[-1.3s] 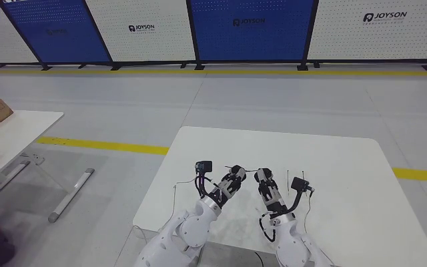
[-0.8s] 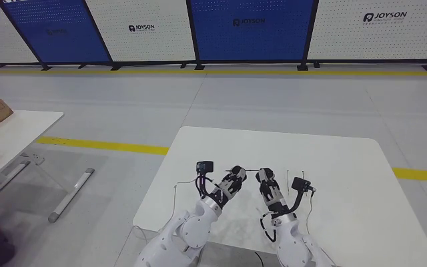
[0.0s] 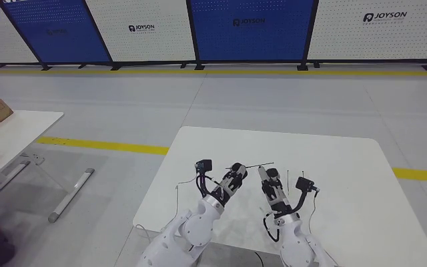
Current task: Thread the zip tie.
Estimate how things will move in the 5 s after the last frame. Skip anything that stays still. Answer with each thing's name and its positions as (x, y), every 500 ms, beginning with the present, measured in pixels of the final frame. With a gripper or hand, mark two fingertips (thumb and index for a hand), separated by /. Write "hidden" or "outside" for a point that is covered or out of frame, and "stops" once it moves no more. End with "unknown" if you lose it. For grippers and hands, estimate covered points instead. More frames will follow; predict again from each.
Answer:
black zip tie: (250, 167) (251, 166) (254, 168) (255, 168) (254, 168) (253, 167) (255, 168) (256, 169) (257, 170) (256, 171) (253, 171)
robot's left gripper: (245, 165)/(245, 165) (247, 164)/(247, 163) (249, 165)/(250, 165) (251, 166)/(251, 165) (249, 164)/(249, 164) (249, 164)/(249, 164) (251, 165)/(251, 165) (252, 166)/(253, 166) stops
robot's right gripper: (259, 167)/(266, 169) (267, 169)/(283, 177) (267, 169)/(291, 176) (258, 174)/(289, 176) (254, 178)/(284, 174) (256, 182)/(285, 174) (250, 176)/(279, 171) (251, 174)/(267, 171) (251, 173)/(264, 170) (251, 172)/(260, 170) (255, 170)/(255, 170)

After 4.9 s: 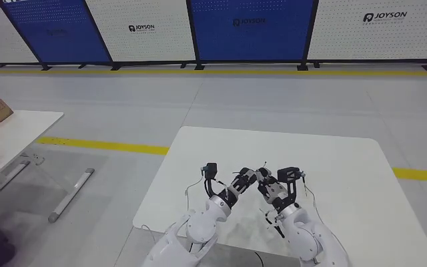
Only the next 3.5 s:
black zip tie: (254, 171) (252, 169) (250, 168) (249, 169) (241, 166) (228, 162) (224, 162) (221, 159)
robot's left gripper: (253, 169)/(253, 169) (252, 166)/(252, 166) (254, 164)/(254, 164) (256, 164)/(256, 164) (251, 162)/(251, 162) (230, 159)/(230, 158) (232, 159)/(232, 159) (221, 153)/(221, 153)
robot's right gripper: (255, 170)/(256, 170) (253, 171)/(253, 171) (251, 174)/(251, 174) (253, 175)/(253, 175) (256, 171)/(257, 171) (297, 164)/(314, 167) (298, 165)/(315, 168) (361, 163)/(360, 176)

